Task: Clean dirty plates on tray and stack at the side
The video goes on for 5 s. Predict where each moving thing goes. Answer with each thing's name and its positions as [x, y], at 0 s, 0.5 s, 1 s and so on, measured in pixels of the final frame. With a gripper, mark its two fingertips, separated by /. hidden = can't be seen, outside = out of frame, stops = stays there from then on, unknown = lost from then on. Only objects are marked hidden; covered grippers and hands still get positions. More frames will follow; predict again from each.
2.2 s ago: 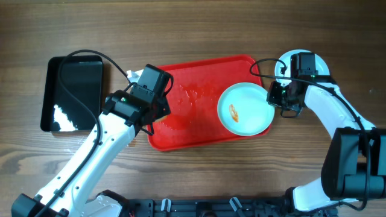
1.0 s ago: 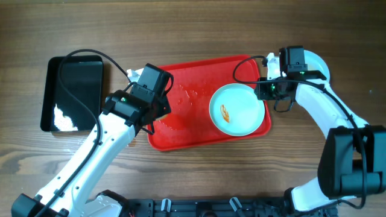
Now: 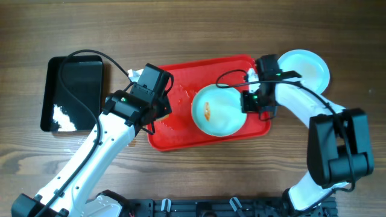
light blue plate: [219, 110] [203, 112] [200, 110] [198, 108] [196, 107] [195, 107] [195, 107] [194, 107] stops
green and orange sponge: [160, 112] [161, 112] [170, 111] [178, 110] [186, 109] [192, 110] [190, 110] [182, 105] [185, 99] [191, 104] hidden
robot's left gripper: [156, 104]/[157, 104] [158, 104]/[158, 103] [170, 95]/[170, 95] [181, 99]/[181, 99] [187, 103]/[187, 103] [196, 105]/[196, 105] [190, 107]/[190, 107] [172, 102]/[172, 102] [179, 89]/[179, 89] [194, 100]/[194, 100] [173, 101]/[173, 101]
robot's right gripper: [244, 110]/[245, 110] [226, 109]/[229, 109] [224, 101]/[224, 101] [220, 105]/[220, 105] stops

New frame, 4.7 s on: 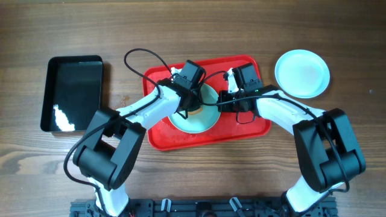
light blue plate: [194, 107] [190, 108] [192, 107] [195, 105] [195, 105] [192, 105] [193, 105] [196, 105] [210, 76] [225, 66] [239, 57]
green and orange sponge: [193, 107] hidden hidden [192, 106] [194, 112] hidden [151, 85] hidden hidden hidden hidden
robot's left gripper: [193, 100]/[193, 100] [166, 103]/[166, 103] [165, 96]/[165, 96] [194, 99]/[194, 99] [190, 107]/[190, 107] [170, 104]/[170, 104] [151, 92]/[151, 92] [152, 79]/[153, 79] [148, 94]/[148, 94] [150, 98]/[150, 98] [150, 99]/[150, 98]
robot's right gripper: [218, 104]/[218, 104] [214, 105]/[214, 105] [218, 105]/[218, 105] [219, 105]/[219, 105] [219, 105]/[219, 105] [218, 105]/[218, 105] [219, 106]/[219, 106] [222, 107]/[222, 107] [243, 73]/[243, 73] [278, 58]/[279, 58] [280, 47]/[280, 47]

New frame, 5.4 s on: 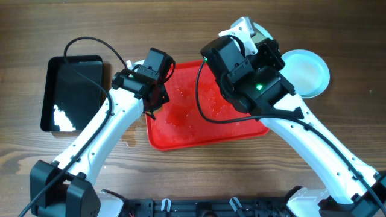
light blue plate: [251, 49] [243, 69] [242, 83] [268, 73] [295, 62] [304, 63] [303, 73] stops
green and orange sponge: [156, 105] [156, 105] [156, 105] [156, 105] [157, 105] [157, 104] [158, 102] [133, 95] [103, 87] [84, 87] [79, 90]
robot's left gripper: [150, 99]/[150, 98] [150, 99]/[150, 99] [150, 99]/[150, 99] [150, 99]/[150, 99] [152, 98]/[152, 98] [153, 96]/[153, 96] [153, 95]/[153, 95] [142, 89]/[142, 89] [85, 81]/[85, 81] [74, 85]/[77, 82] [66, 94]/[78, 76]
robot's right gripper: [275, 42]/[276, 42] [257, 60]/[257, 60] [263, 79]/[263, 79] [338, 46]/[339, 46] [327, 74]/[327, 74] [334, 76]/[335, 76] [319, 68]/[333, 80] [274, 74]/[286, 86] [233, 87]/[249, 92] [207, 102]/[230, 104] [204, 102]/[228, 103]

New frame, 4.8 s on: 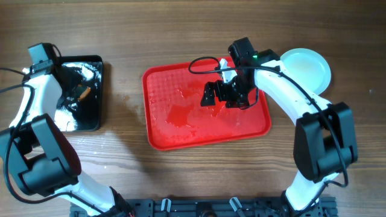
robot's left gripper: [60, 98]/[73, 80] [66, 81]/[79, 61] [76, 103]/[92, 76] stops
robot's right gripper: [202, 105]/[226, 107] [214, 109]/[241, 107] [250, 137]/[282, 129] [256, 148]/[288, 139] [257, 142]/[290, 134] [275, 122]/[311, 113] [271, 118]/[304, 111] [266, 114]/[297, 106] [268, 114]/[300, 109] stops

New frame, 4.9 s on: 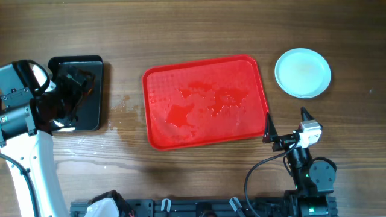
robot's left gripper: [76, 103]/[93, 76] [75, 111]/[93, 84] [106, 121]/[130, 109] [113, 127]/[137, 121] [108, 117]/[134, 117] [103, 117]/[129, 114] [102, 115]/[134, 116] stops

